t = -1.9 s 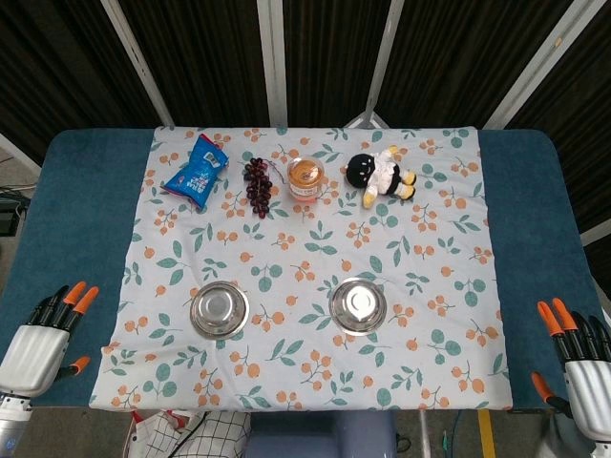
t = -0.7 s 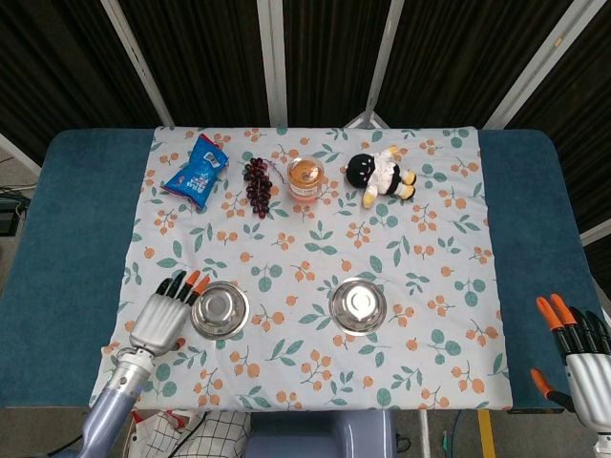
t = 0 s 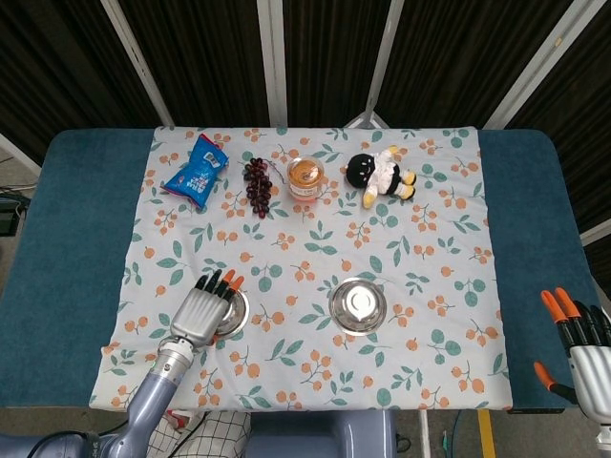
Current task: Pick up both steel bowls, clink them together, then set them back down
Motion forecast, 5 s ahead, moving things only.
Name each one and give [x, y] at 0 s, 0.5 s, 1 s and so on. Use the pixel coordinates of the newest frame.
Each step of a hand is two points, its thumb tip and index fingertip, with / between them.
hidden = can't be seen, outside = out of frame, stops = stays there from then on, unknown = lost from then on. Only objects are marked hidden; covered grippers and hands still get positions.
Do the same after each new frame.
steel bowl: [220, 310] [219, 310] [224, 309] [213, 294] [191, 282] [172, 274] [166, 271] [167, 271] [169, 272] [170, 272] [195, 272]
steel bowl: [358, 306] [358, 306] [358, 306] [358, 306] [358, 306] [356, 304] [354, 302] [354, 303] [355, 303] [357, 302] [353, 288]
left hand: [216, 339]/[243, 278] [216, 339]/[238, 284] [220, 337]/[242, 284] [210, 324]/[230, 266] [189, 313]/[207, 252] [173, 306]/[188, 244] [167, 301]/[181, 240] [167, 301]/[182, 240] [170, 302]/[184, 242] [171, 302]/[186, 242] [196, 304]/[210, 244]
right hand: [537, 363]/[544, 292] [536, 364]/[544, 293] [524, 364]/[527, 294] [460, 364]/[443, 300] [404, 357]/[378, 299] [369, 346]/[340, 292] [365, 337]/[333, 283] [364, 328]/[335, 273] [366, 331]/[339, 277] [366, 330]/[343, 277] [357, 318]/[347, 259]

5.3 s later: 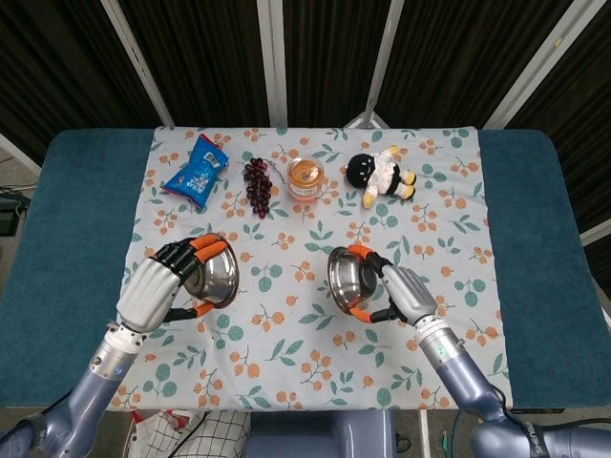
steel bowl: [212, 272] [243, 276] [263, 284] [279, 294] [281, 304] [279, 318] [283, 313] [291, 317] [288, 325] [260, 316] [230, 313]
steel bowl: [350, 280] [346, 276] [317, 287] [305, 292] [316, 292] [330, 289] [324, 295] [324, 296] [343, 284] [380, 272] [382, 283]
left hand: [213, 305]/[226, 245] [242, 309]/[256, 252] [260, 319]/[276, 260] [277, 327]/[293, 270] [278, 337]/[296, 282] [271, 351]/[296, 298] [278, 345]/[299, 292] [286, 349]/[308, 298] [280, 357]/[307, 304] [252, 345]/[280, 293] [225, 341]/[250, 289]
right hand: [350, 310]/[349, 247] [343, 301]/[348, 251] [317, 310]/[323, 261] [301, 318]/[309, 266] [311, 318]/[322, 266] [328, 311]/[339, 263] [322, 319]/[329, 269] [321, 319]/[328, 269] [340, 308]/[344, 255] [382, 301]/[378, 242] [391, 311]/[373, 256]

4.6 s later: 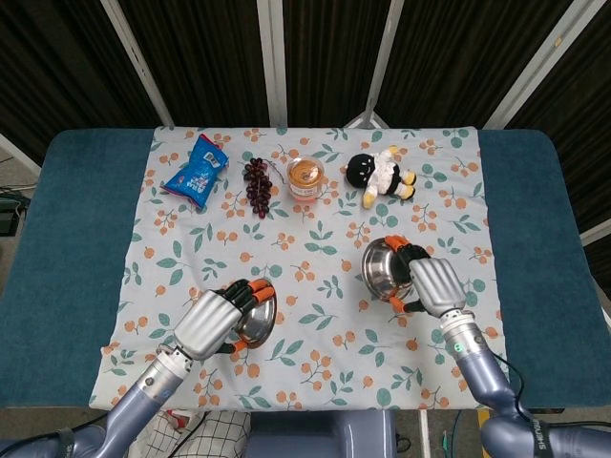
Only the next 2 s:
steel bowl: [254, 314] [224, 313] [231, 313] [235, 314] [236, 315]
steel bowl: [388, 270] [381, 286] [382, 294] stops
left hand: [246, 343]/[274, 291] [220, 341]/[243, 289] [220, 339]/[248, 281] [222, 340]/[251, 278] [169, 352]/[191, 289]
right hand: [391, 300]/[386, 239] [391, 314]/[370, 260] [384, 324]/[366, 270] [376, 335]/[360, 277] [430, 347]/[425, 285]

